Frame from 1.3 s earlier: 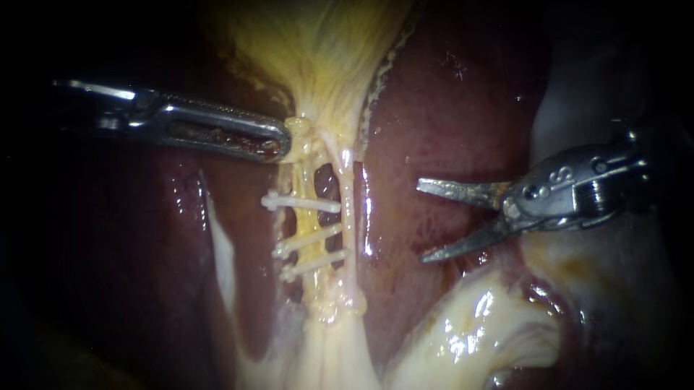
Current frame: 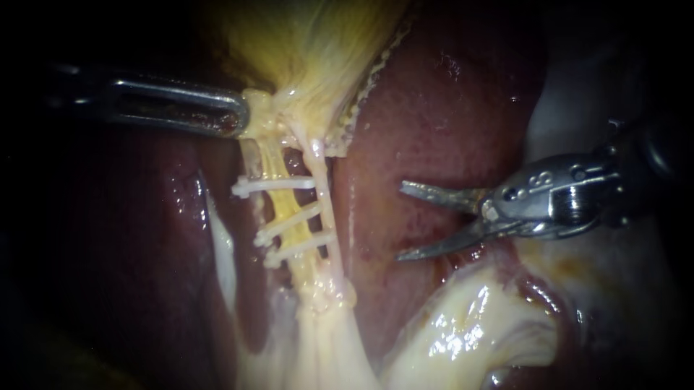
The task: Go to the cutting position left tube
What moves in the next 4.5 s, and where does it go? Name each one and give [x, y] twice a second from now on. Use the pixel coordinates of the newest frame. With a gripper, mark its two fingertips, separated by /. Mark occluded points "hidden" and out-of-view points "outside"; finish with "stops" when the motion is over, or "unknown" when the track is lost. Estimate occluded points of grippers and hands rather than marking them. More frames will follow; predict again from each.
yellow duct tube: [285, 213] [286, 216] [287, 216] [287, 217] [288, 217] [288, 218] [282, 218] [274, 219] [261, 219] [258, 214]
white surgical clip: [273, 185] [275, 187] [275, 188] [275, 188] [276, 189] [277, 190] [272, 192] [265, 194] [254, 193] [251, 184]
white surgical clip: [288, 222] [290, 225] [290, 226] [291, 226] [291, 227] [293, 228] [288, 230] [282, 232] [270, 233] [264, 228]
white surgical clip: [298, 248] [299, 250] [300, 251] [300, 251] [301, 252] [302, 253] [298, 255] [293, 257] [281, 258] [278, 252]
right gripper: [401, 186]/[397, 258] [363, 195]/[356, 262] [341, 196]/[331, 259] [321, 196]/[309, 256] [315, 193]/[304, 249] [308, 196]/[296, 244] [279, 203]/[270, 249] [245, 211]/[239, 254] [216, 208]/[217, 253] [204, 196]/[212, 241]

